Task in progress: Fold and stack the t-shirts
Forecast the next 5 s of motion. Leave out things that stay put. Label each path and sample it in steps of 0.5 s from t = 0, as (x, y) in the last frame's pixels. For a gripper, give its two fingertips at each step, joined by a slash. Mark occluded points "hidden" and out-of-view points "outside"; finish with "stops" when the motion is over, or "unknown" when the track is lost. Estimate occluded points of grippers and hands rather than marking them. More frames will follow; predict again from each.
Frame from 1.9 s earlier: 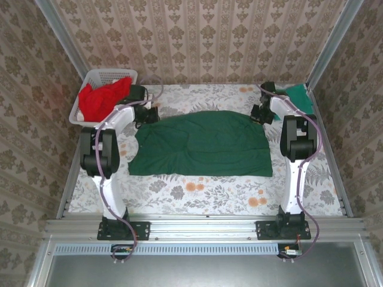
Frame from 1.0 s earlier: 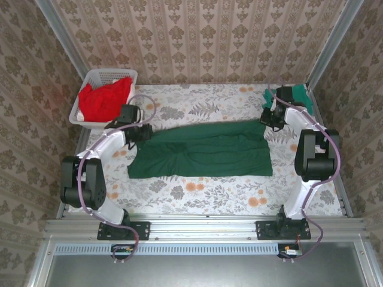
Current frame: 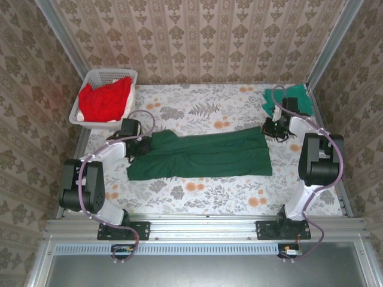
dark green t-shirt: (201, 155) (201, 155) (201, 155) (200, 155) (200, 155) (199, 152) (198, 145) (199, 144) (200, 154) stops
robot's left gripper: (144, 149)/(145, 149) (142, 153)/(148, 151) (133, 144)/(146, 141) (148, 132)/(160, 131) (155, 130)/(155, 130) (152, 121)/(152, 121) (151, 101)/(151, 101) (153, 93)/(153, 94) (149, 131)/(149, 131) (155, 100)/(155, 100) (152, 109)/(152, 110)
robot's right gripper: (263, 131)/(263, 131) (263, 137)/(267, 139) (264, 131)/(271, 134) (262, 134)/(269, 138) (260, 132)/(264, 134) (262, 126)/(262, 127) (261, 116)/(261, 116) (261, 110)/(262, 110) (263, 130)/(263, 130) (268, 103)/(269, 103) (265, 115)/(266, 115)

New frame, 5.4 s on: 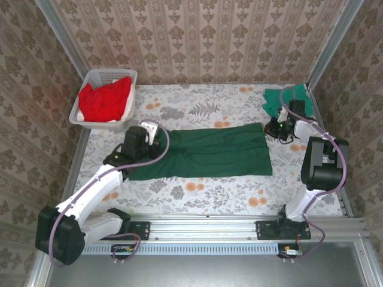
dark green t-shirt: (200, 152) (200, 152) (200, 153) (200, 154) (202, 153) (206, 153) (209, 153) (217, 152) stops
robot's left gripper: (155, 140)/(155, 140) (153, 153)/(153, 153) (148, 157)/(148, 157) (144, 160)/(145, 160) (134, 148)/(151, 147) (143, 146)/(158, 144) (141, 143)/(156, 141) (140, 151)/(144, 149) (154, 134)/(165, 132) (165, 129)/(168, 129) (165, 118)/(165, 118)
robot's right gripper: (265, 130)/(265, 131) (263, 144)/(264, 144) (270, 143)/(270, 144) (267, 140)/(271, 143) (241, 137)/(247, 138) (256, 141)/(263, 145) (231, 140)/(239, 142) (246, 140)/(254, 143) (197, 144)/(208, 139) (181, 155)/(187, 148) (189, 157)/(189, 156)

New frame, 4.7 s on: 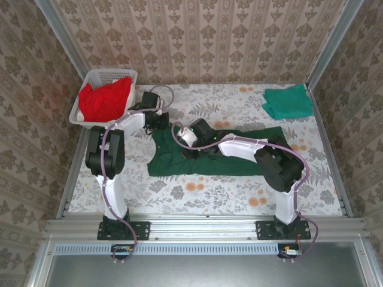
robot's left gripper: (166, 125)/(167, 125) (164, 119)/(164, 119) (154, 122)/(164, 121) (160, 129)/(166, 128) (164, 125)/(164, 125) (164, 122)/(165, 122) (159, 125)/(159, 125) (154, 128)/(157, 128) (163, 131)/(174, 131) (175, 152)/(185, 153) (172, 152)/(182, 151)
robot's right gripper: (183, 153)/(185, 151) (191, 160)/(191, 160) (195, 168)/(199, 161) (176, 164)/(179, 156) (177, 159)/(177, 159) (183, 164)/(183, 164) (183, 173)/(184, 169) (196, 147)/(200, 141) (216, 142)/(224, 141) (221, 137)/(231, 137) (231, 141)/(241, 142)

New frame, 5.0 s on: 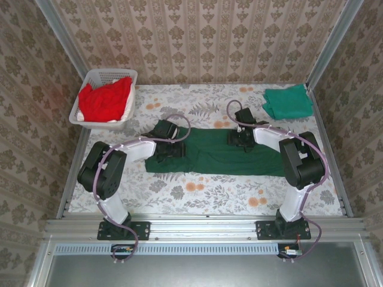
dark green t-shirt: (218, 150) (217, 153) (214, 149) (213, 148) (211, 147) (207, 145) (205, 145) (202, 143) (195, 145) stops
robot's left gripper: (172, 152)/(182, 151) (162, 157)/(175, 157) (172, 133)/(184, 132) (172, 112)/(187, 111) (179, 133)/(197, 133) (190, 111)/(205, 110) (179, 123)/(196, 122) (154, 134)/(172, 132) (154, 176)/(170, 175) (162, 192)/(177, 192) (165, 191)/(175, 192)
robot's right gripper: (231, 141)/(241, 142) (232, 139)/(243, 141) (230, 143)/(247, 149) (226, 149)/(246, 153) (226, 159)/(245, 162) (212, 172)/(230, 176) (222, 167)/(232, 168) (201, 181)/(208, 180) (189, 184)/(202, 182) (218, 192)/(234, 190) (221, 192)/(232, 191)

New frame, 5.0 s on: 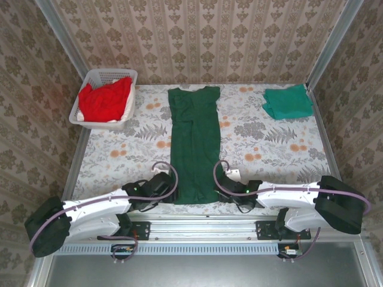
dark green t-shirt: (195, 145) (195, 145) (195, 145) (195, 145) (195, 139) (195, 130) (195, 128) (195, 125) stops
robot's left gripper: (166, 191)/(176, 192) (174, 190)/(185, 191) (172, 194)/(182, 195) (170, 196)/(179, 197) (179, 192)/(179, 192) (176, 155)/(176, 155) (174, 139)/(174, 139) (170, 133)/(180, 129) (159, 129)/(171, 125) (163, 146)/(175, 145) (175, 130)/(183, 129)
robot's right gripper: (221, 192)/(232, 191) (210, 193)/(221, 192) (213, 195)/(218, 195) (215, 194)/(217, 194) (216, 188)/(218, 188) (220, 153)/(221, 153) (210, 133)/(211, 134) (209, 127)/(217, 129) (195, 137)/(199, 137) (190, 123)/(195, 123) (201, 118)/(207, 118)

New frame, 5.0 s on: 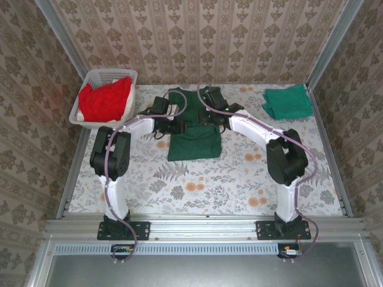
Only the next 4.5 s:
robot's left gripper: (175, 129)/(183, 129) (170, 130)/(179, 129) (161, 146)/(175, 146) (163, 154)/(173, 153) (173, 150)/(173, 150) (173, 151)/(174, 151) (169, 155)/(174, 154) (169, 133)/(177, 132) (168, 131)/(168, 131) (160, 140)/(169, 138)
robot's right gripper: (201, 118)/(207, 118) (205, 134)/(211, 134) (215, 149)/(222, 149) (213, 151)/(219, 152) (221, 149)/(221, 149) (229, 155)/(230, 155) (225, 154)/(233, 154) (218, 135)/(225, 135) (221, 137)/(229, 138) (215, 153)/(225, 153)

